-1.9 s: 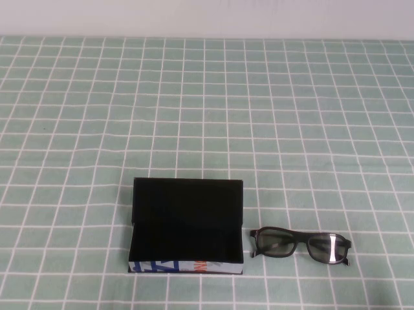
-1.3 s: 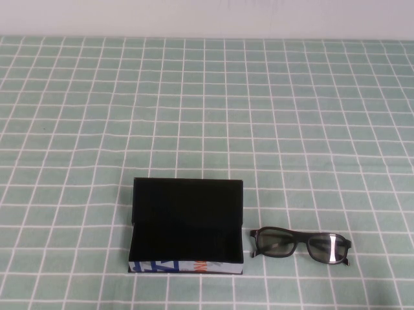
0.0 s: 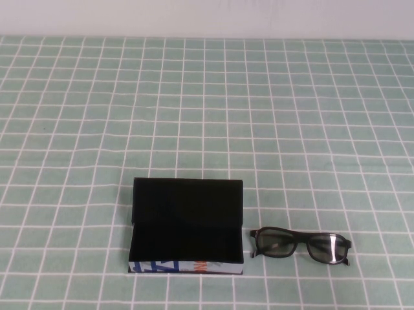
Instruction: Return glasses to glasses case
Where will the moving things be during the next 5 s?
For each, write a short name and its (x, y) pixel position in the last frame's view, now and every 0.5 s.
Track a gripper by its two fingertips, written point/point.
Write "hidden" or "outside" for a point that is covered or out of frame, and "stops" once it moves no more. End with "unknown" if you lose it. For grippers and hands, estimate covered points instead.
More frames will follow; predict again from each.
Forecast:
black-framed sunglasses: (301, 245) (301, 245) (301, 245) (301, 245) (301, 245) (301, 245) (301, 245) (301, 245) (303, 245) (309, 239) (294, 228)
robot's left gripper: outside outside outside outside (35, 170)/(35, 170) (55, 140)/(55, 140) (63, 161)/(63, 161) (63, 167)/(63, 167) (62, 169)/(62, 169) (62, 176)/(62, 176) (61, 177)/(61, 177)
robot's right gripper: outside outside outside outside outside (359, 201)/(361, 198) (309, 240)/(316, 210) (305, 250)/(309, 222) (304, 257)/(309, 235) (308, 255)/(311, 241) (305, 228)/(310, 213)

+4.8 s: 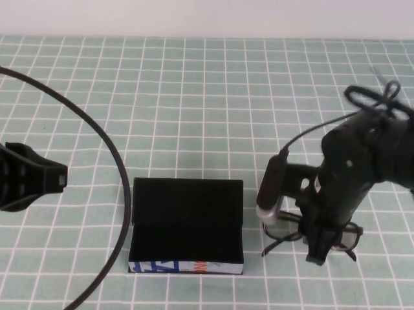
black-framed sunglasses: (312, 233) (268, 221) (223, 227) (194, 235) (189, 241) (188, 249) (187, 248) (187, 245) (187, 248) (188, 252) (188, 252)
robot's left gripper: (61, 177)/(61, 177) (52, 166)/(52, 166) (24, 156)/(24, 156) (6, 152)/(7, 152) (5, 151)/(5, 151) (2, 152)/(3, 152) (33, 146)/(33, 146) (98, 150)/(98, 150) (136, 267)/(136, 267) (156, 282)/(156, 282) (168, 287)/(168, 287)
robot's right gripper: (311, 241)/(315, 226) (277, 225)/(282, 206) (206, 225)/(212, 207) (191, 236)/(196, 220) (189, 244)/(197, 217) (185, 207)/(188, 199) (214, 175)/(214, 175) (268, 228)/(268, 228) (274, 137)/(274, 137) (214, 127)/(214, 127) (208, 148)/(208, 148)

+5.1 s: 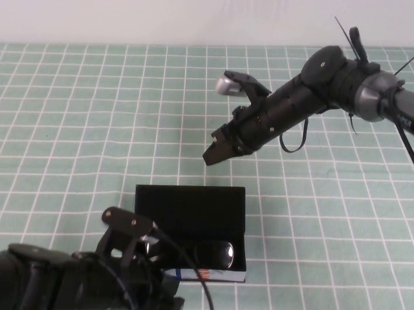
robot's left gripper: (172, 282)/(172, 282) (181, 264)/(181, 264) (178, 264)/(178, 264) (178, 264)/(178, 264) (184, 266)/(184, 266) (184, 260)/(184, 260) (152, 202)/(152, 202) (121, 274)/(121, 274) (120, 256)/(120, 256) (119, 256)/(120, 256) (102, 246)/(102, 246)
robot's right gripper: (207, 155)/(207, 154) (199, 167)/(199, 167) (183, 185)/(183, 185) (181, 228)/(181, 228) (186, 229)/(186, 229) (190, 230)/(190, 230) (265, 94)/(265, 94) outside outside outside outside

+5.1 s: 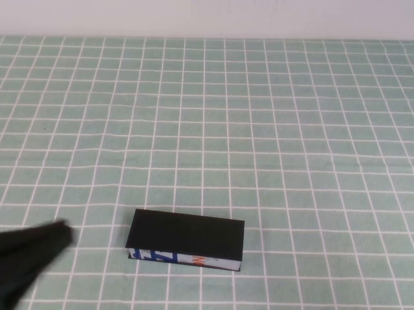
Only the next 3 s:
robot's left gripper: (70, 232)/(70, 232) outside outside stops

